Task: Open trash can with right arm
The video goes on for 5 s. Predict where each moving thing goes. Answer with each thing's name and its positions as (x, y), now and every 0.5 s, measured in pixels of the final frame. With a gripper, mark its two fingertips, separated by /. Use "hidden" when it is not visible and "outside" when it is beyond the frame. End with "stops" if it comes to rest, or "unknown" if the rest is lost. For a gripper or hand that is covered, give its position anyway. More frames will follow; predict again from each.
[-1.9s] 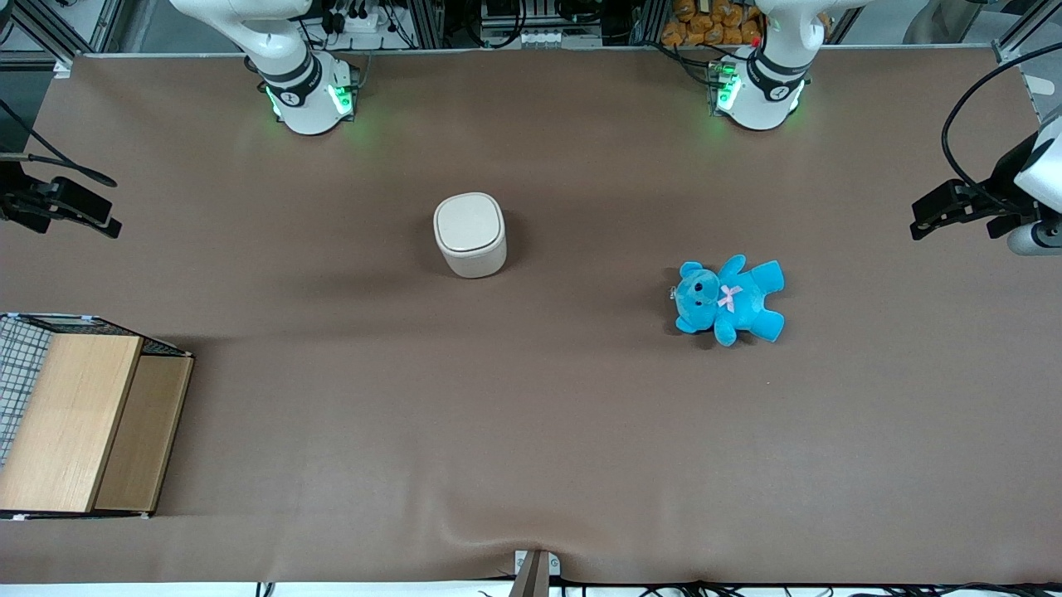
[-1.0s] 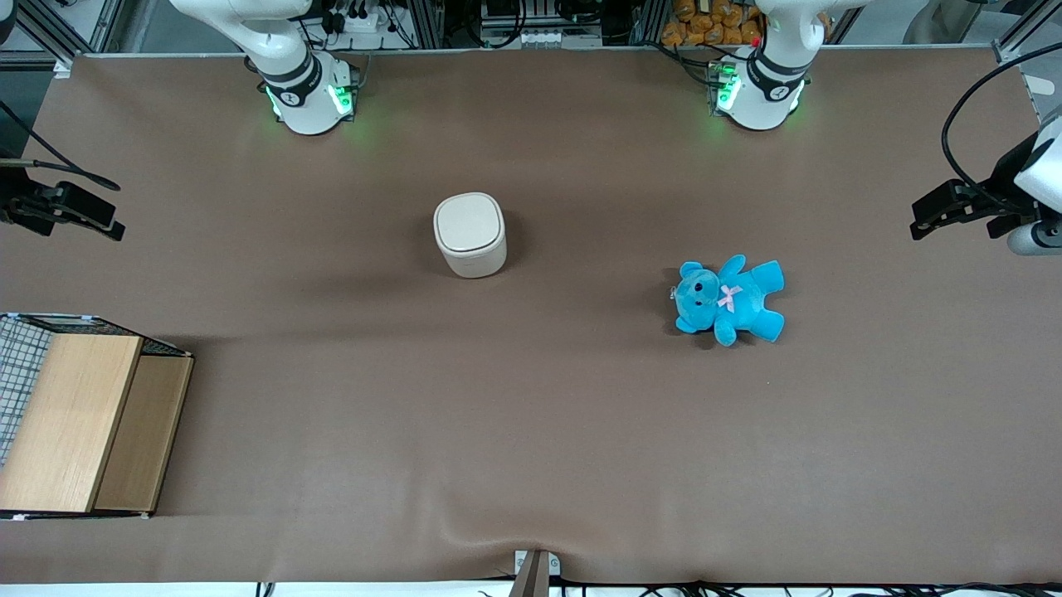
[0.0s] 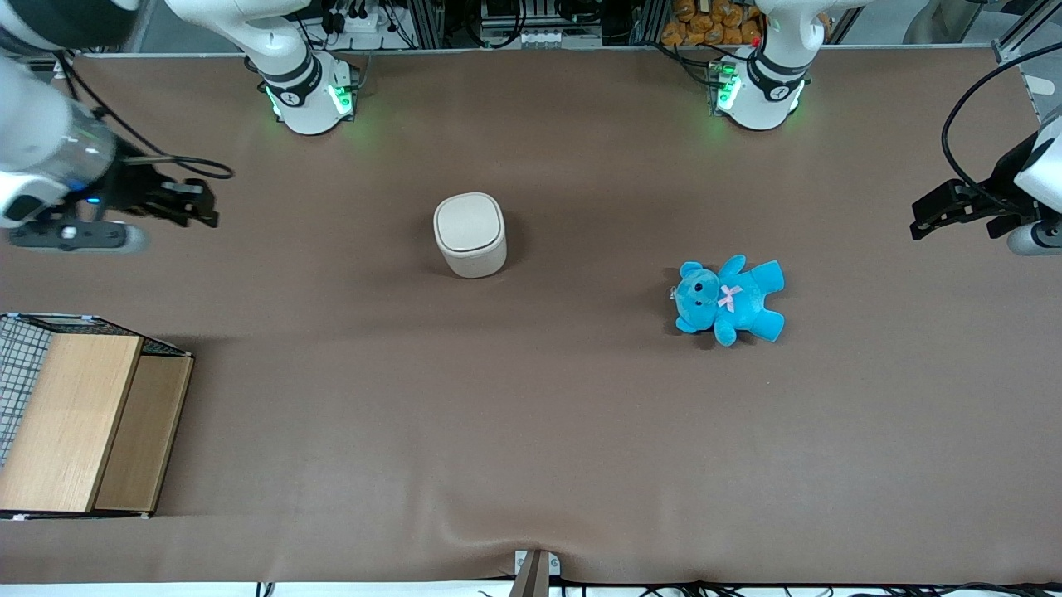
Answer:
gripper: (186, 220)/(215, 220) (286, 210)/(287, 210) (348, 209)/(348, 209) (405, 214)/(406, 214) (429, 219)/(429, 219) (443, 227)/(443, 227) stops

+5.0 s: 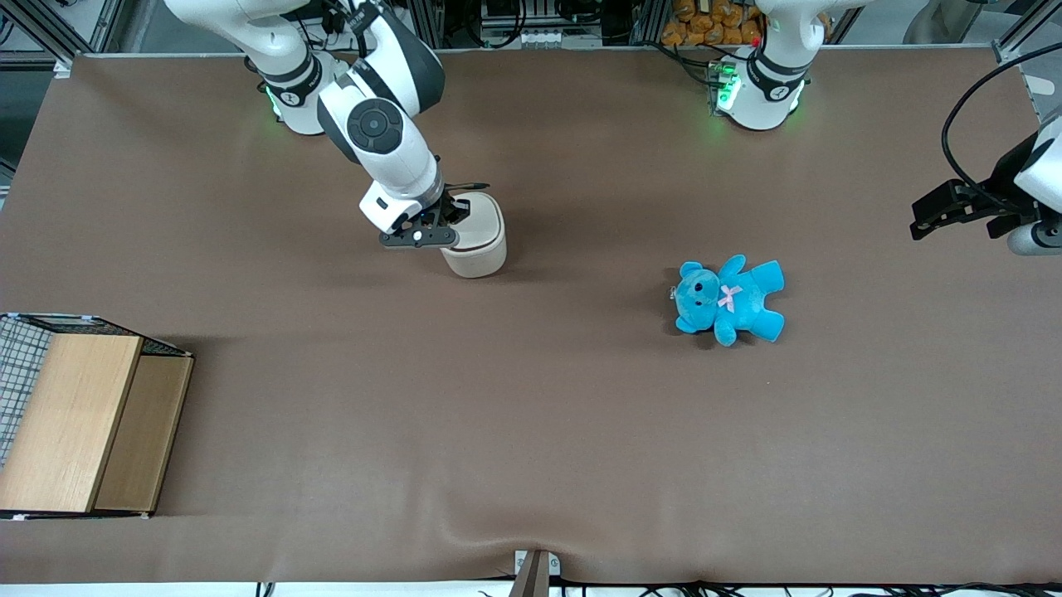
gripper: (445, 227)/(446, 227) (462, 218)/(463, 218) (465, 199)/(496, 199) (402, 193)/(456, 201) (316, 203)/(371, 218) (204, 211)/(259, 226) (106, 168)/(165, 181) (41, 172)/(103, 183) (33, 189)/(98, 198) (40, 200)/(104, 209) (40, 210)/(104, 219)

